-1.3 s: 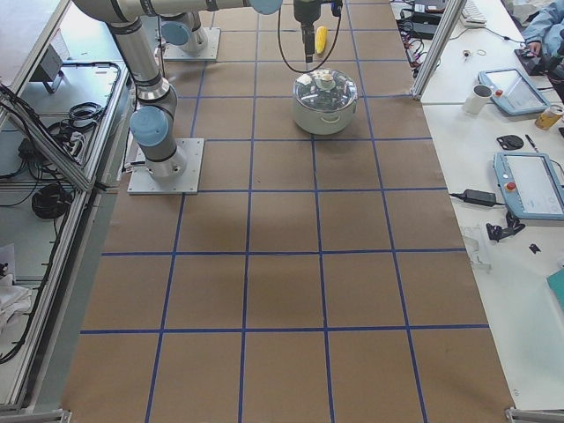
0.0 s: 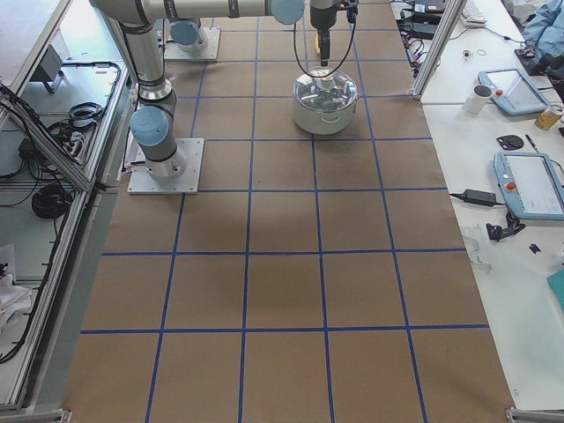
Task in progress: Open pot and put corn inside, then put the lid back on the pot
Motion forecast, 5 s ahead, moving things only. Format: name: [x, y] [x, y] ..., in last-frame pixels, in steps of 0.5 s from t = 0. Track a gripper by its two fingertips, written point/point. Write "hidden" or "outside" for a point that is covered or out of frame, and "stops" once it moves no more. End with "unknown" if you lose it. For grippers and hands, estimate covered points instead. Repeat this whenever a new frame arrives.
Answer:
glass pot lid: [325, 89] [325, 89] [325, 89] [325, 89] [325, 89] [325, 89] [327, 91] [329, 94] [331, 97] [327, 110] [320, 128]
robot's left gripper: outside outside [314, 1]/[333, 2] [323, 14]/[342, 14] [324, 20]/[342, 19] [322, 26]/[340, 26] [314, 31]/[331, 33] [312, 34]/[330, 35] [312, 36]/[329, 38] [314, 38]/[327, 39] [317, 32]/[325, 33]
robot's right gripper: [322, 48]/[324, 66] [332, 50]/[332, 67] [332, 63]/[332, 79] [327, 69]/[327, 85] [326, 71]/[326, 86] [324, 74]/[325, 88] [324, 77]/[325, 87] [326, 75]/[326, 83] [331, 78]/[331, 87] [323, 100]/[326, 111] [318, 111]/[322, 123]

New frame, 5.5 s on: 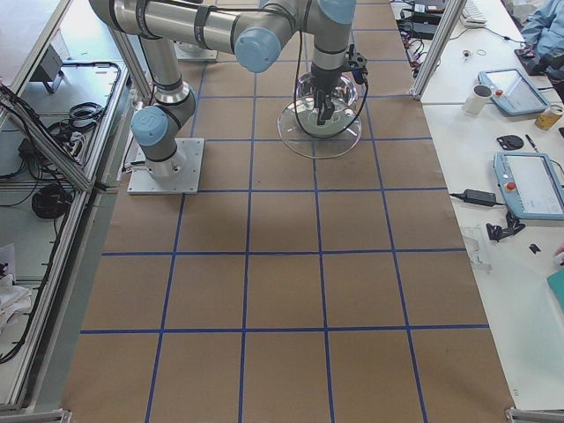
glass pot lid: [319, 128] [318, 127] [317, 127] [317, 127] [317, 127] [317, 126] [318, 126] [318, 126] [318, 125] [322, 117] [331, 100]
robot's left gripper: [316, 11]/[322, 11] [318, 5]/[324, 5] [322, 9]/[329, 8] [330, 22]/[337, 21] [335, 41]/[343, 39] [328, 60]/[335, 59] [325, 71]/[333, 70] [322, 74]/[332, 73] [318, 69]/[336, 66] [318, 59]/[340, 55] [328, 41]/[345, 37]
robot's right gripper: [318, 112]/[321, 124] [317, 112]/[321, 124] [316, 110]/[319, 122] [316, 110]/[319, 122] [315, 111]/[319, 123] [316, 111]/[320, 123] [316, 110]/[320, 122] [316, 110]/[320, 122] [316, 110]/[320, 122] [321, 100]/[324, 112] [330, 86]/[331, 97]

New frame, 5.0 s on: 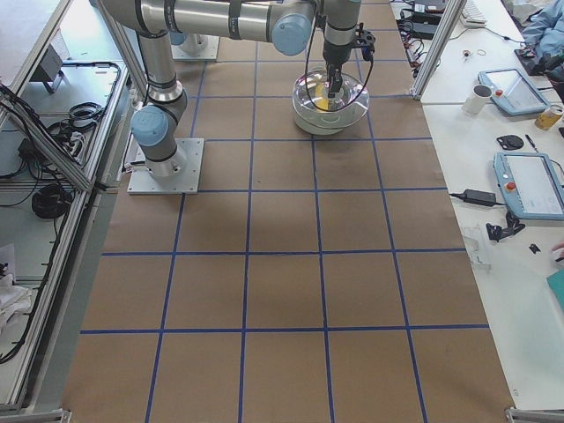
glass pot lid: [331, 100] [331, 92] [331, 87] [329, 88] stops
robot's left gripper: [328, 41]/[345, 37] [323, 16]/[333, 22] [311, 0]/[319, 8] outside/[312, 3] outside outside outside stops
robot's right gripper: [330, 86]/[331, 97] [334, 73]/[333, 83] [333, 74]/[331, 83] [331, 74]/[329, 83] [330, 75]/[327, 84] stops

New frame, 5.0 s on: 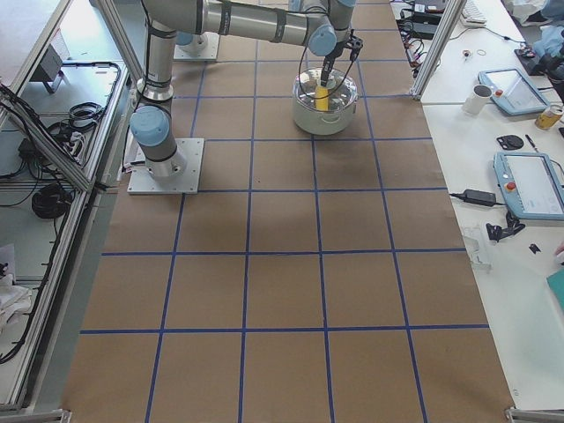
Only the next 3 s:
robot's right gripper: [326, 77]/[324, 85] [326, 77]/[323, 85] [326, 75]/[322, 86] [331, 67]/[326, 82] [321, 44]/[319, 62] [302, 34]/[306, 52] [301, 35]/[306, 52]

